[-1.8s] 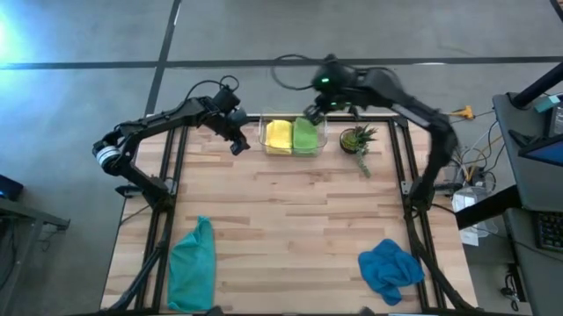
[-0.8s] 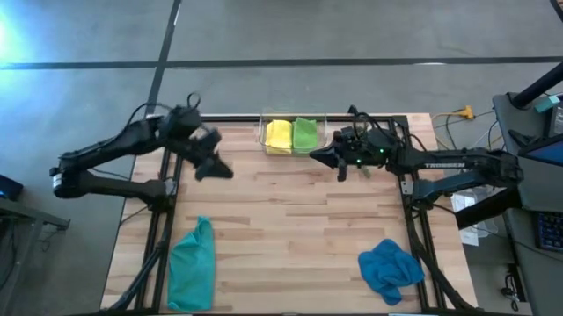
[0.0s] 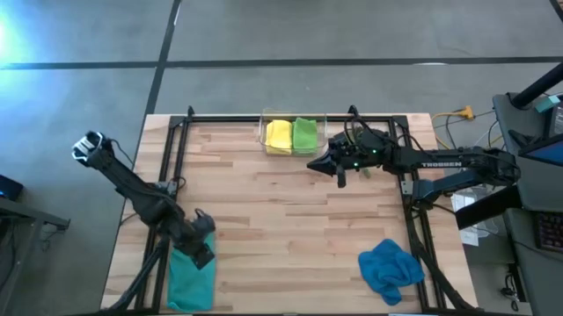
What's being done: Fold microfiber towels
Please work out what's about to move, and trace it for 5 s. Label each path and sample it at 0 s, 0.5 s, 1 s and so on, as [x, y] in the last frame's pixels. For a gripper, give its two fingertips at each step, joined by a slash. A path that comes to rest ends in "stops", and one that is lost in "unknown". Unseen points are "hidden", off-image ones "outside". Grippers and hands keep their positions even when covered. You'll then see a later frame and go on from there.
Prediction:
teal microfiber towel: [192, 268] [192, 268] [192, 268] [192, 268] [192, 268] [192, 268] [192, 268] [200, 261] [213, 249] [226, 237] [246, 208]
robot's left gripper: [206, 255]/[209, 259] [228, 255]/[232, 260] [246, 244]/[248, 251] [216, 249]/[218, 261] [200, 236]/[203, 251] [188, 232]/[194, 244] [185, 232]/[190, 244] [187, 233]/[190, 247] [190, 235]/[192, 243] [214, 229]/[215, 230] [259, 172]/[259, 173]
robot's right gripper: [307, 166]/[307, 166] [307, 166]/[307, 166] [307, 165]/[307, 165] [303, 148]/[303, 148] [297, 156]/[297, 156] [296, 162]/[296, 162] [296, 163]/[296, 163] [296, 163]/[296, 163] [296, 163]/[296, 163] [295, 160]/[295, 160] [288, 159]/[288, 159]

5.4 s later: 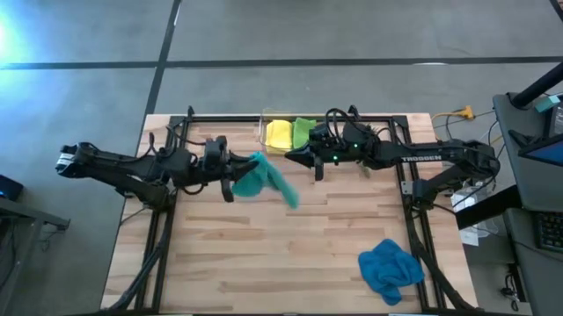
teal microfiber towel: [263, 178] [267, 154] [250, 129] [238, 114] [237, 106] [235, 99] [233, 97] [233, 95] [234, 97] [235, 106] [236, 116]
robot's left gripper: [260, 161]/[260, 161] [261, 142]/[261, 142] [241, 102]/[241, 102] [231, 90]/[231, 90] [225, 78]/[225, 78] [219, 70]/[219, 70] [214, 69]/[214, 69] [214, 70]/[214, 70] [215, 70]/[215, 70] [218, 72]/[218, 72] [208, 86]/[208, 86]
robot's right gripper: [285, 156]/[285, 156] [284, 169]/[284, 169] [281, 159]/[282, 152] [275, 152]/[279, 141] [265, 155]/[269, 144] [250, 154]/[253, 141] [245, 136]/[249, 124] [244, 131]/[248, 119] [243, 129]/[245, 120] [244, 121]/[244, 121] [269, 127]/[269, 127]

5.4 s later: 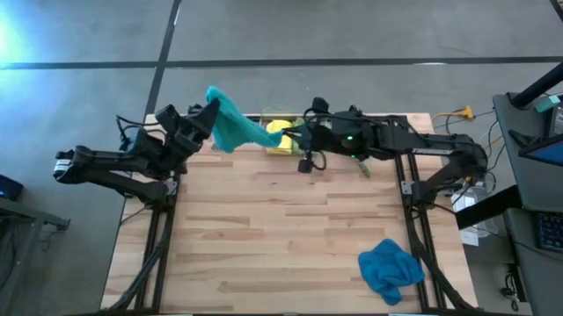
teal microfiber towel: [237, 126] [268, 145] [295, 183] [285, 217] [281, 268] [287, 279] [284, 252] [281, 232] [281, 223] [281, 214] [281, 212]
robot's left gripper: [221, 99]/[221, 99] [247, 131]/[247, 131] [277, 172]/[277, 172] [267, 203]/[267, 203] [246, 274]/[246, 274] [254, 274]/[254, 274] [256, 229]/[256, 230] [255, 201]/[257, 202] [248, 196]/[259, 204] [252, 193]/[253, 208] [251, 190]/[248, 199]
robot's right gripper: [283, 130]/[283, 130] [319, 136]/[319, 136] [332, 167]/[332, 167] [333, 200]/[333, 200] [340, 267]/[340, 267] [330, 251]/[330, 251] [326, 220]/[326, 220] [319, 185]/[320, 185] [314, 187]/[318, 182] [320, 223]/[321, 217] [322, 230]/[324, 225]

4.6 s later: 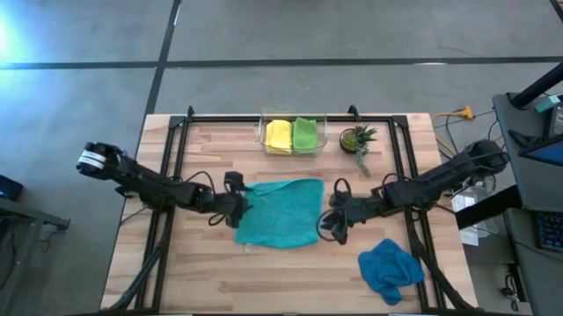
robot's left gripper: [254, 190]/[253, 204] [251, 192]/[248, 199] [251, 192]/[249, 198] [254, 189]/[252, 195] [253, 191]/[251, 197] [252, 191]/[250, 197] [253, 193]/[253, 194] [254, 190]/[254, 190] stops
robot's right gripper: [321, 226]/[323, 221] [322, 229]/[324, 224] [322, 229]/[324, 224] [322, 229]/[324, 224] [322, 229]/[324, 224] [323, 229]/[324, 223] [323, 229]/[324, 224] [319, 217]/[321, 213] [323, 197]/[326, 194] [318, 184]/[324, 180] [320, 182]/[321, 181]

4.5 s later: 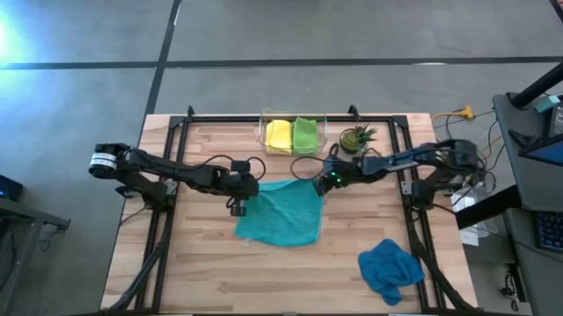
teal microfiber towel: [282, 212] [282, 211] [282, 210] [282, 210] [282, 210] [282, 210] [282, 210] [280, 209] [294, 212] [331, 236] [349, 267]
robot's left gripper: [253, 190]/[253, 190] [254, 187]/[254, 187] [254, 185]/[255, 186] [251, 185]/[251, 185] [251, 183]/[249, 189] [256, 179]/[254, 185] [256, 185]/[254, 188] [253, 178]/[253, 178] [247, 187]/[247, 187] [242, 252]/[242, 252] [262, 252]/[262, 252]
robot's right gripper: [318, 184]/[324, 180] [320, 182]/[321, 181] [320, 182]/[320, 182] [319, 183]/[319, 183] [319, 184]/[319, 184] [318, 183]/[318, 183] [318, 183]/[318, 183] [318, 185]/[318, 185] [326, 184]/[327, 184] [352, 249]/[352, 249] [340, 243]/[340, 243]

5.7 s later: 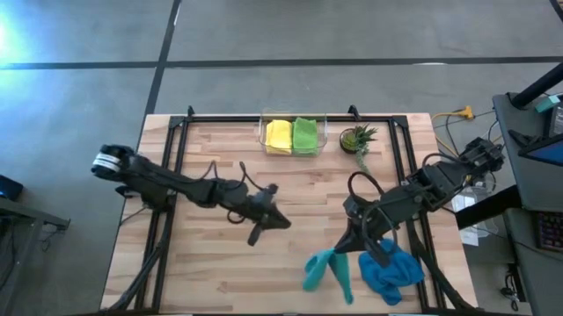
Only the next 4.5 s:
teal microfiber towel: [328, 270] [326, 256] [324, 247] [325, 244] [323, 237] [314, 230] [300, 247] [299, 239] [297, 230] [296, 224]
robot's left gripper: [290, 226]/[290, 227] [318, 233]/[313, 245] [315, 234]/[311, 245] [311, 234]/[308, 244] [305, 238]/[305, 238] [278, 221]/[278, 221] [239, 266]/[239, 266] [256, 227]/[256, 227] [260, 199]/[260, 199] [261, 184]/[261, 184]
robot's right gripper: [336, 253]/[336, 253] [336, 242]/[336, 242] [332, 232]/[332, 232] [335, 229]/[335, 229] [334, 227]/[334, 227] [337, 216]/[337, 216] [349, 267]/[349, 267] [333, 230]/[333, 230] [330, 197]/[330, 197] [327, 188]/[327, 188]

